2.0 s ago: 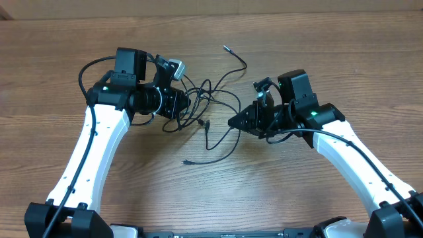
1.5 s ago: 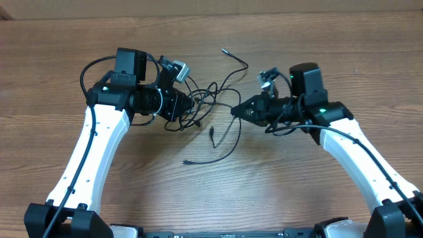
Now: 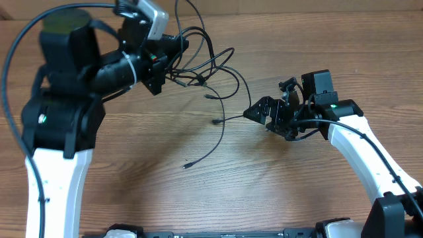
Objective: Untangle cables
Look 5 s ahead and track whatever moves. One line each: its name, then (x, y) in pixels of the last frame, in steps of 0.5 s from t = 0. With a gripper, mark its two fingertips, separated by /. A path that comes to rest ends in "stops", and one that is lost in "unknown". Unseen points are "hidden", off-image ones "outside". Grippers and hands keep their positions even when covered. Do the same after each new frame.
thin black USB cable: (206, 89) (191, 89) (183, 91) (175, 109) (166, 127) (161, 131) stops
thick black cable with silver plugs: (195, 46) (173, 54) (158, 63) (142, 102) (129, 146) (125, 155) (123, 152) (119, 151) stops
short thin black cable: (215, 81) (195, 84) (173, 84) (161, 111) (149, 144) (145, 152) stops
robot's left gripper: (185, 42)/(185, 42) (156, 30)/(156, 30) (150, 29)/(150, 29) (129, 64)/(130, 64) (134, 112)/(137, 112) (153, 119)/(168, 117) (176, 101)/(193, 97) (194, 106)/(209, 97) (200, 110)/(217, 101) (212, 112)/(229, 103) (208, 106)/(223, 97)
robot's right gripper: (246, 115)/(266, 126) (243, 118)/(262, 129) (215, 135)/(235, 135) (228, 124)/(254, 129) (232, 123)/(260, 129) (241, 123)/(270, 130) (273, 114)/(300, 128) stops

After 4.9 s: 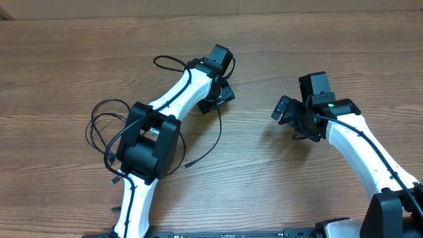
thin black USB cable: (159, 131) (159, 131) (165, 127) (170, 123) (184, 97) (215, 71) (226, 78) (227, 99) (224, 113) stops
thick black cable with silver plugs: (119, 151) (119, 151) (122, 149) (124, 148) (137, 140) (192, 127) (206, 124) (207, 128) stops
short thin black cable: (144, 150) (144, 150) (148, 147) (151, 144) (161, 130) (194, 114) (204, 110) (206, 116) (204, 122) stops
robot's left gripper: (209, 107)/(226, 98) (202, 101)/(215, 94) (204, 100)/(213, 96) (225, 104)/(225, 104) (250, 57)/(250, 57) (266, 2)/(266, 2) (282, 25)/(283, 25) (270, 81)/(270, 81) (253, 97)/(253, 97) (258, 100)/(258, 100) (259, 100)/(259, 101)

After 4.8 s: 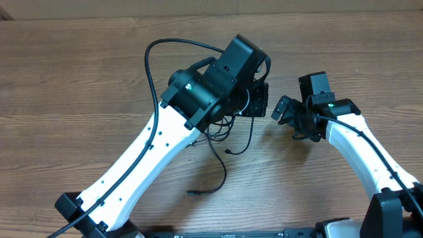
thin black USB cable: (225, 114) (225, 115) (225, 115) (226, 115) (226, 116) (226, 116) (226, 118) (226, 119) (225, 120) (223, 121) (222, 124)
robot's left gripper: (259, 101)/(259, 101) (259, 100)/(259, 100) (261, 103)/(261, 103) (261, 103)/(261, 103) (263, 104)/(263, 104) (263, 105)/(263, 105) (264, 117)/(264, 117) (263, 117)/(263, 117) (262, 119)/(262, 119) (255, 122)/(255, 122) (249, 131)/(249, 131)

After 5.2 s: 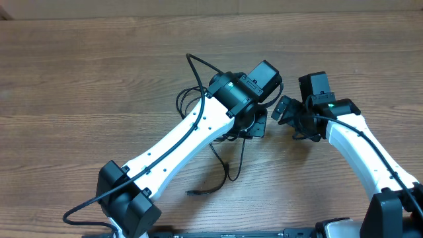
thin black USB cable: (221, 124) (220, 124) (219, 125) (217, 125) (216, 126) (216, 126) (216, 123) (214, 100) (211, 77) (207, 64) (202, 63)
thick black cable with silver plugs: (206, 131) (206, 131) (206, 131) (206, 131) (206, 131) (206, 131) (206, 131) (208, 129) (208, 120) (208, 110) (209, 103)
short thin black cable: (204, 122) (204, 122) (204, 122) (204, 122) (204, 122) (204, 122) (204, 122) (204, 119) (201, 108) (199, 98) (198, 91)
robot's left gripper: (247, 131)/(247, 131) (243, 132)/(243, 132) (241, 133)/(241, 133) (234, 135)/(234, 135) (229, 137)/(230, 137) (229, 140)/(230, 140) (235, 134)/(236, 134) (229, 82)/(229, 83) outside outside (191, 43)/(191, 43)

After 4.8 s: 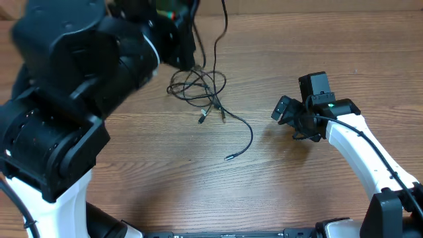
thin black USB cable: (205, 56) (197, 73) (187, 88) (165, 91) (129, 102) (87, 132) (94, 150) (100, 168) (108, 182) (124, 176) (132, 172)
robot's left gripper: (197, 2)/(197, 2) (179, 68)/(179, 68) (183, 87)/(183, 87) (134, 105)/(134, 105) (86, 115)/(86, 115) (5, 174)/(5, 174) (53, 169)/(53, 169) (98, 164)/(98, 164) (123, 170)/(125, 169) (131, 170)/(136, 168) (126, 169)/(136, 163)

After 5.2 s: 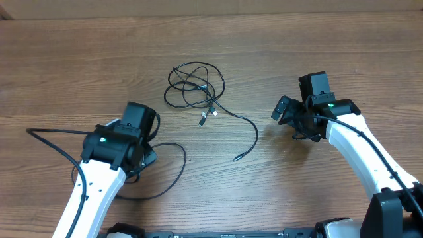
thin black USB cable: (132, 172) (132, 172) (132, 172) (132, 172) (132, 172) (131, 170) (130, 169) (123, 164) (119, 153) (118, 147) (118, 147)
robot's left gripper: (127, 168)/(141, 158) (116, 172)/(127, 154) (117, 200)/(122, 173) (122, 196)/(122, 173) (116, 204)/(113, 179) (114, 199)/(113, 189) (106, 191)/(106, 187) (78, 165)/(78, 163) (49, 174)/(49, 171) (50, 190)/(42, 168) (91, 171)/(97, 143)

